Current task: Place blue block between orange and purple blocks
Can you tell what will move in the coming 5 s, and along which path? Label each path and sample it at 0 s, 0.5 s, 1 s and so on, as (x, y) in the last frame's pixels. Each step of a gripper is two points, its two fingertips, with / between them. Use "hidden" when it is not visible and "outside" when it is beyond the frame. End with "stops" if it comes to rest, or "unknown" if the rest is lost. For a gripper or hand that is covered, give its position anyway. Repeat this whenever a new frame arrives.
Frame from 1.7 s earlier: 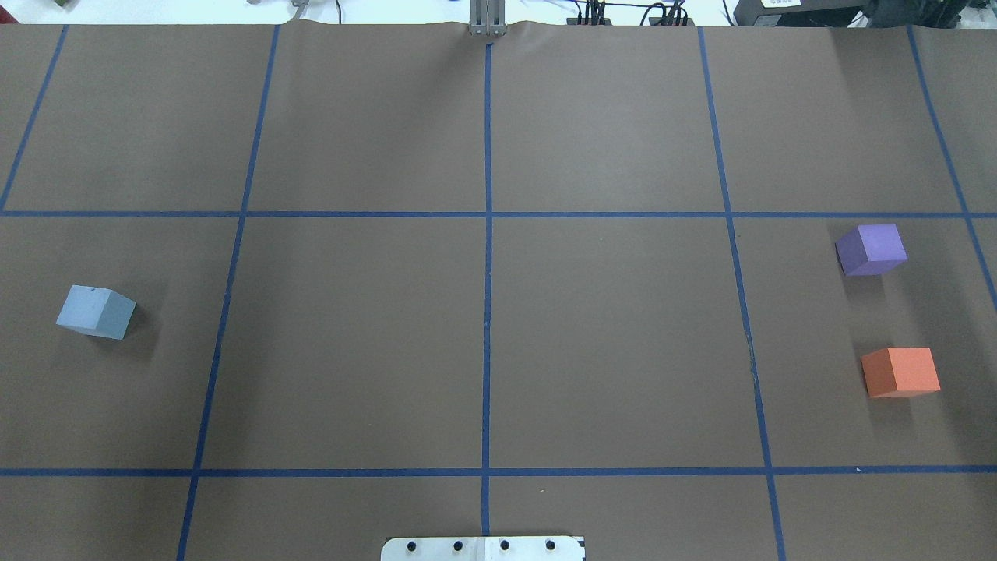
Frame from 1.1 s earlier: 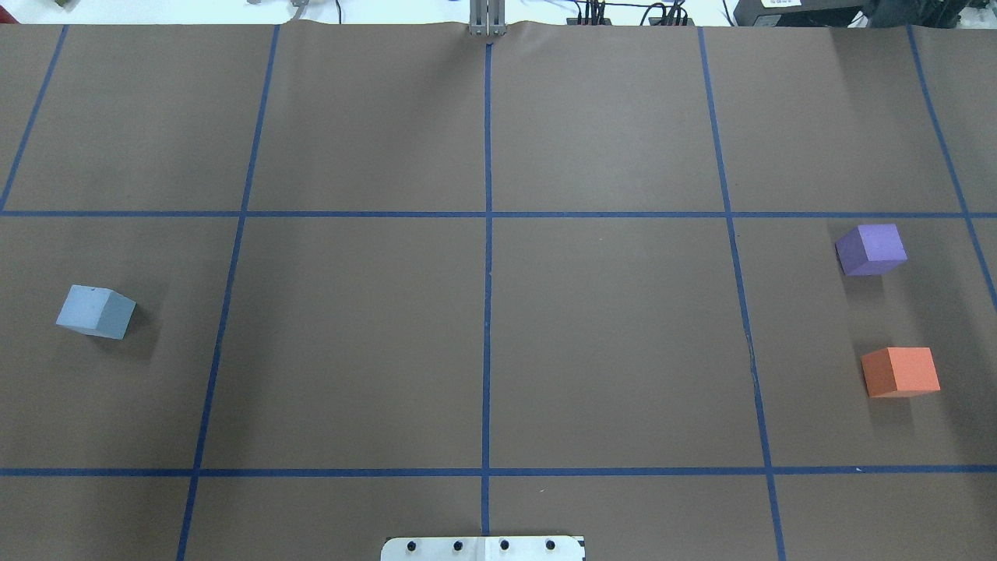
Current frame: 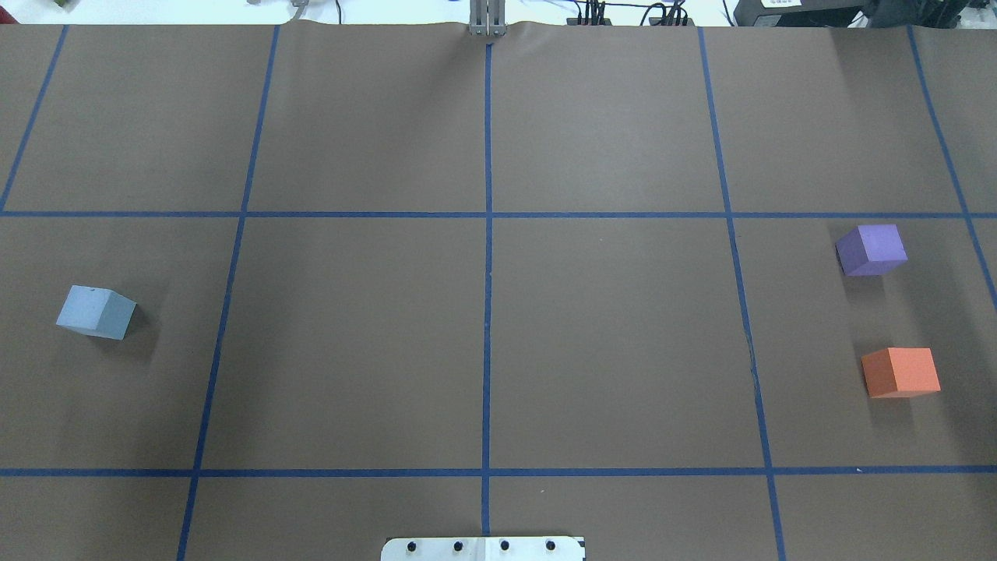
light blue block: (97, 312) (97, 312) (97, 312) (97, 312) (96, 312) (94, 313) (98, 315) (125, 306) (294, 279) (505, 290) (620, 320)
robot's left gripper: outside outside/(49, 294) (43, 294)/(97, 314) (47, 300)/(104, 315) (60, 302)/(116, 313) (65, 307)/(119, 319) (77, 311)/(128, 318) (109, 304)/(146, 307) (284, 279)/(321, 278) (489, 290)/(528, 287) (596, 325)/(633, 323)

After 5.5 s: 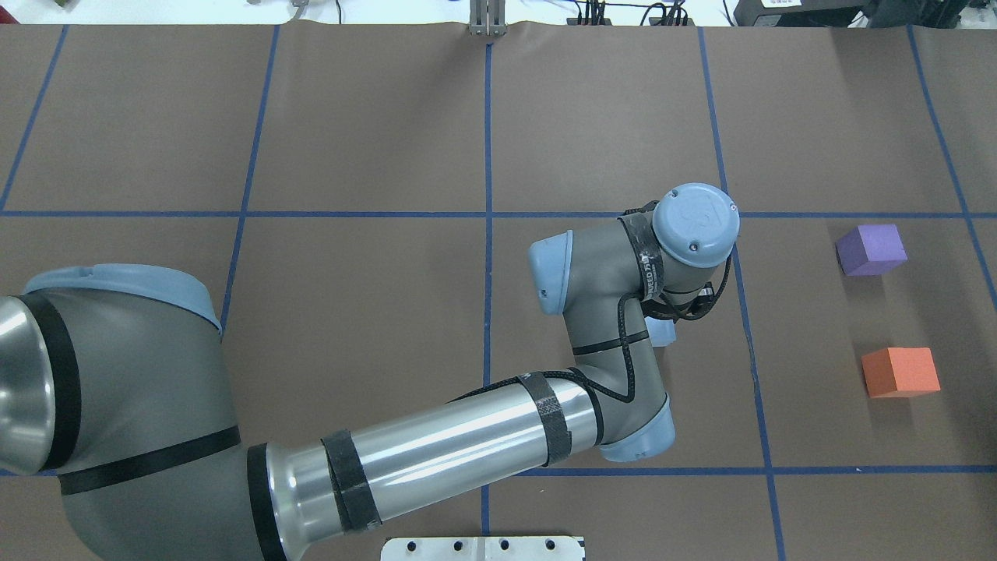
robot's left gripper: (626, 323)/(667, 319) (626, 309)/(687, 301) (556, 279)/(624, 263) (359, 249)/(425, 236) (288, 250)/(352, 241) (282, 253)/(344, 244) stops
robot's right gripper: outside outside outside (823, 240)/(874, 249) (671, 282)/(725, 291) (632, 310)/(689, 313) (631, 318)/(688, 317) (627, 329)/(684, 324) (624, 332)/(677, 321) (620, 331)/(669, 320) (629, 316)/(664, 309)

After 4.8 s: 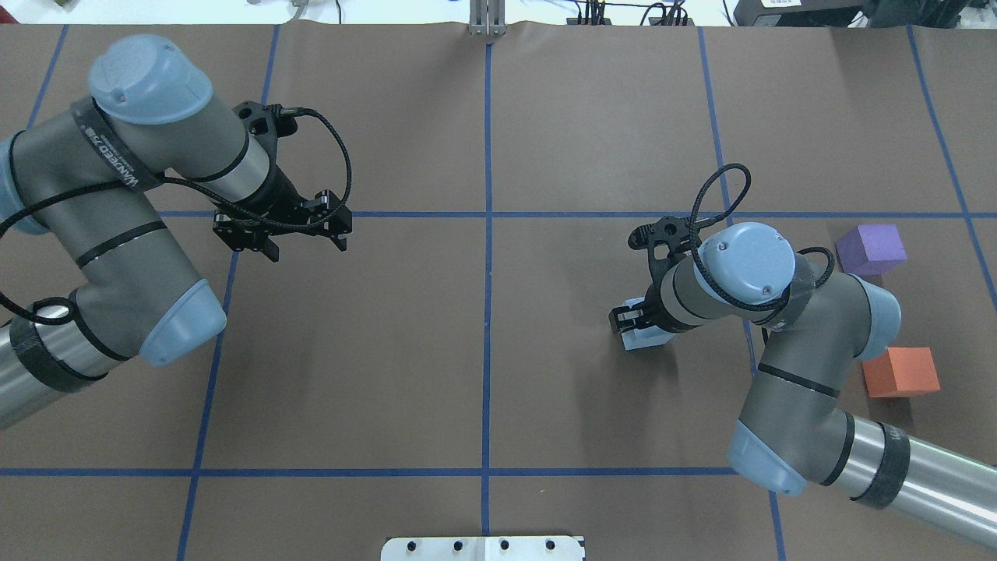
light blue block: (646, 323) (685, 307) (803, 316) (899, 306) (897, 303) (896, 299) (894, 300) (891, 305) stops
robot's right gripper: (623, 324)/(664, 315) (654, 305)/(691, 300) (776, 316)/(814, 314) (885, 307)/(921, 306) (891, 303)/(927, 302) (877, 294)/(912, 293) (868, 302)/(902, 300) (865, 308)/(900, 306) (864, 311)/(900, 308) (858, 306)/(912, 302) (903, 287)/(960, 286)

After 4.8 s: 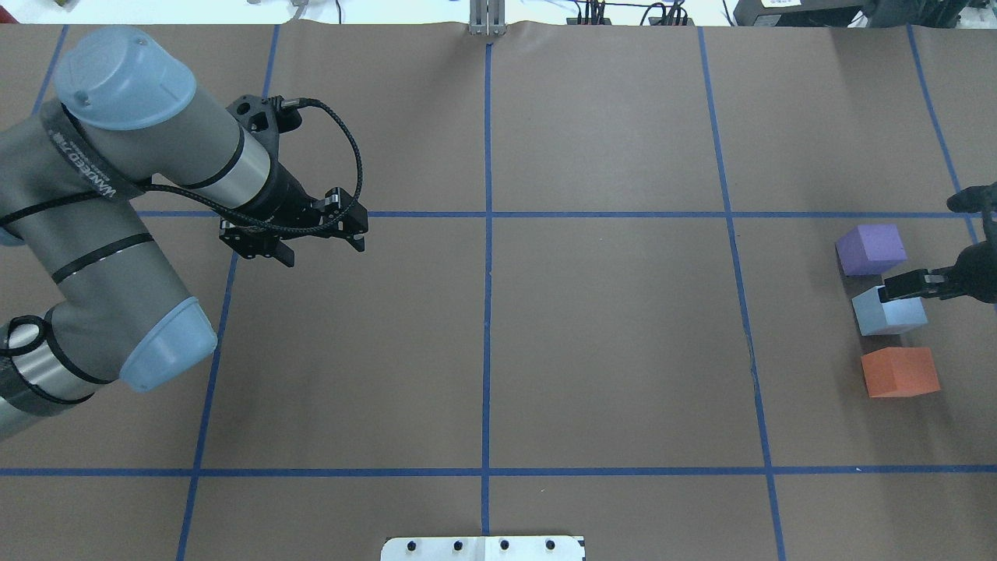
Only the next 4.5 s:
robot's left gripper: (296, 259)/(360, 246) (253, 250)/(317, 243) (64, 202)/(124, 212) outside outside outside outside outside outside outside
robot's right gripper: (881, 296)/(936, 293) (959, 266)/outside outside outside outside outside outside outside stops

